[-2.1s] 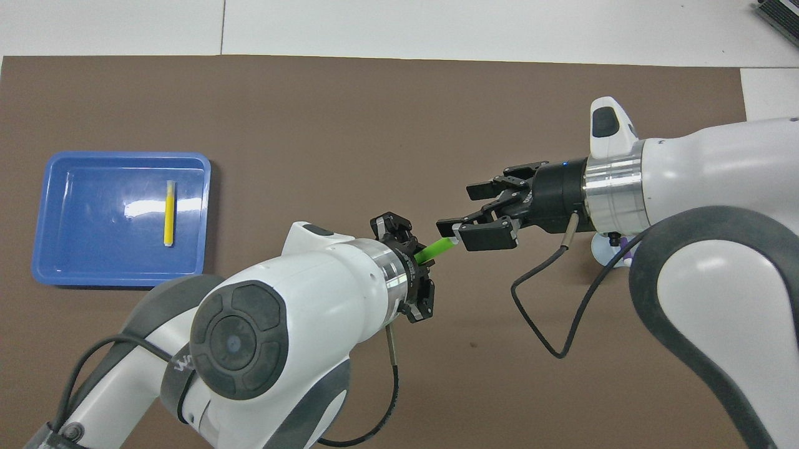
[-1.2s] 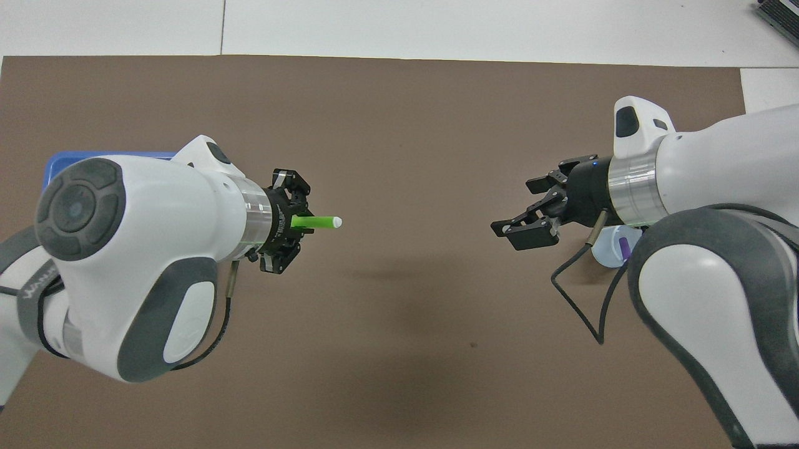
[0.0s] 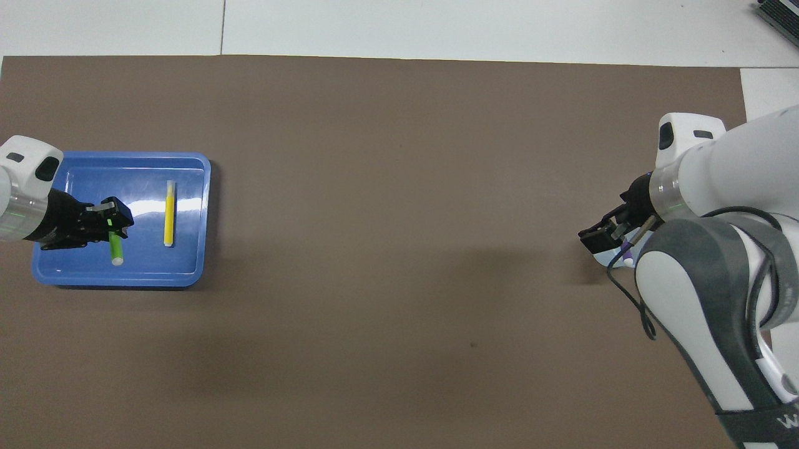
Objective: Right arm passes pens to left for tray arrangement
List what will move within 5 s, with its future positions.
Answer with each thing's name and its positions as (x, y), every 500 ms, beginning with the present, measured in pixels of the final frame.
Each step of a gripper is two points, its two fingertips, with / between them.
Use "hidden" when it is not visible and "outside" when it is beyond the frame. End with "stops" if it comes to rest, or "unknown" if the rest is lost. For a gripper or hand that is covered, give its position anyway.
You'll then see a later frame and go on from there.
green pen: (114, 234) (114, 227) (121, 214) (126, 213) stops
robot's left gripper: (125, 231)/(116, 235) (122, 223)/(113, 226) (128, 206)/(119, 207) (134, 212)/(125, 212) (137, 216)/(117, 215) (132, 213)/(87, 213) (122, 199)/(76, 212) (130, 182)/(88, 207) (144, 177)/(103, 204) (150, 175)/(108, 201) (161, 179)/(118, 204)
robot's right gripper: (623, 202)/(585, 237) (626, 215)/(590, 249) (638, 227)/(597, 253) (639, 246)/(596, 267) (666, 253)/(624, 275) (662, 258)/(624, 278) (650, 263)/(625, 277) (644, 265)/(627, 275) (654, 257)/(622, 274) (648, 252)/(627, 264) (646, 254)/(629, 263)

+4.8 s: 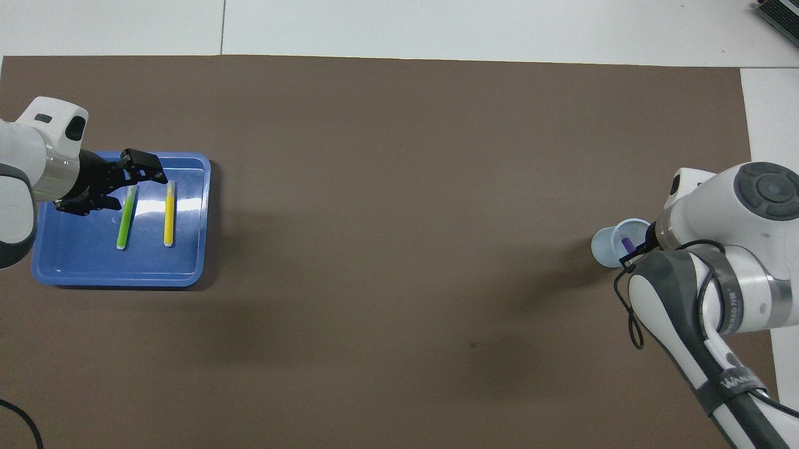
purple pen: (628, 246) (628, 246) (628, 247) (626, 248) (632, 245) (647, 238) (635, 231) (603, 227) (545, 228) (495, 225) (475, 224)
robot's left gripper: (159, 176)/(117, 201) (165, 189)/(122, 213) (170, 191)/(127, 215) (205, 191)/(166, 226) (259, 189)/(229, 233) (307, 203)/(284, 252) (330, 196)/(316, 249) (349, 185)/(345, 241) (371, 187)/(371, 244) (432, 194)/(435, 255) (462, 203)/(465, 267)
robot's right gripper: (644, 255)/(630, 262) (646, 254)/(628, 264) (643, 257)/(629, 265) (642, 258)/(634, 263) (654, 254)/(646, 259) (672, 245)/(664, 251) (664, 238)/(656, 245) (635, 236)/(628, 243) (577, 238)/(570, 245) (531, 237)/(525, 244) (509, 236)/(503, 243)

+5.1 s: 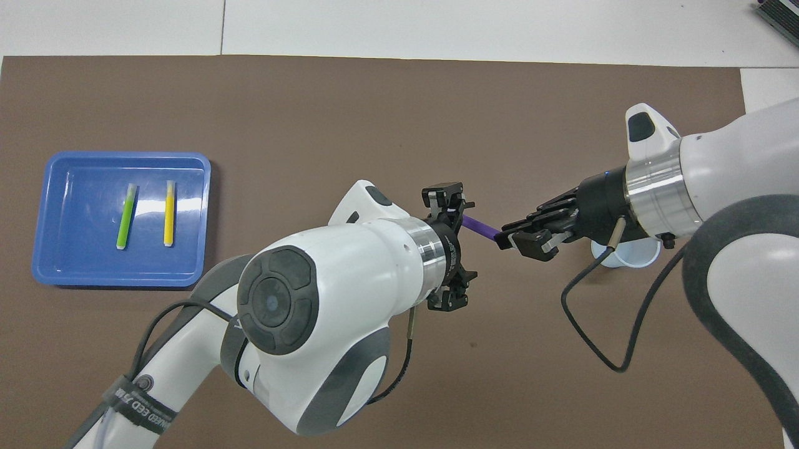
purple pen: (473, 224) (462, 223) (459, 223) (459, 225) (457, 232) (451, 230) (427, 219) (403, 208) (336, 209) (209, 221) (123, 233)
robot's left gripper: (467, 204)/(470, 268) (485, 216)/(488, 274) (475, 209)/(478, 262) (473, 216)/(475, 253) (469, 223)/(471, 256) (468, 224)/(469, 239) (469, 222)/(470, 234) (435, 207)/(435, 219) (350, 203)/(348, 214) (221, 215)/(215, 224) (127, 232)/(118, 237)
robot's right gripper: (507, 235)/(501, 242) (500, 236)/(494, 242) (499, 236)/(493, 242) (499, 236)/(493, 243) (496, 237)/(491, 244) (496, 234)/(491, 241) (497, 228)/(491, 235) (501, 228)/(493, 238) (541, 211)/(510, 246) (604, 191)/(567, 225) (679, 167)/(632, 204)

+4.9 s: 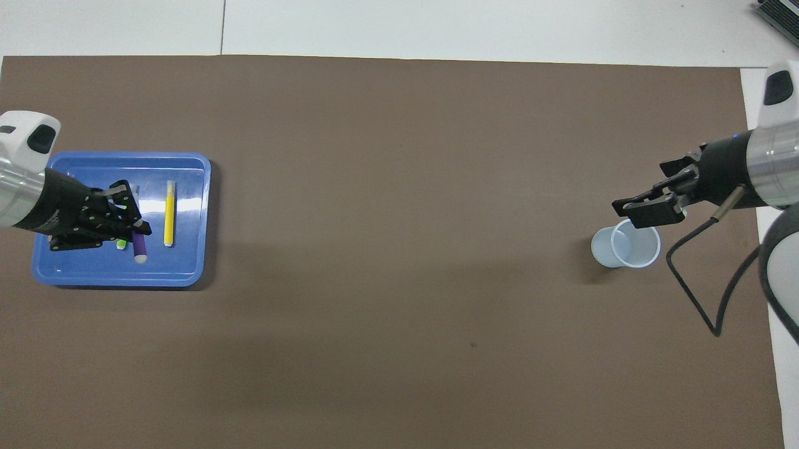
purple pen: (137, 233) (77, 232) (43, 223) (61, 209) (74, 204) (81, 202) (86, 204) stops
robot's left gripper: (146, 227)/(137, 234) (79, 239)/(69, 241) (46, 227)/(36, 227) (63, 212)/(53, 212) (76, 207)/(68, 206) (80, 205)/(72, 205) (91, 207)/(71, 206) (94, 205)/(49, 204) (57, 214)/(4, 212) (40, 246)/outside (5, 277)/outside
robot's right gripper: (663, 172)/(620, 208) (709, 164)/(659, 200) (741, 162)/(686, 197) (770, 149)/(711, 184) (778, 155)/(713, 181) (784, 159)/(717, 180) (792, 161)/(725, 181) stops

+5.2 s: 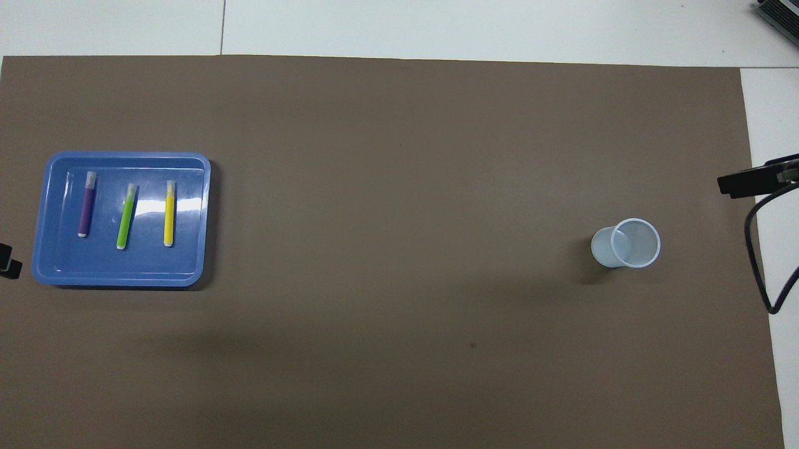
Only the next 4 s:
robot's left gripper: (9, 272)/outside (29, 238)/outside (60, 210)/outside (59, 209)/outside (53, 220)/outside (64, 225)/outside stops

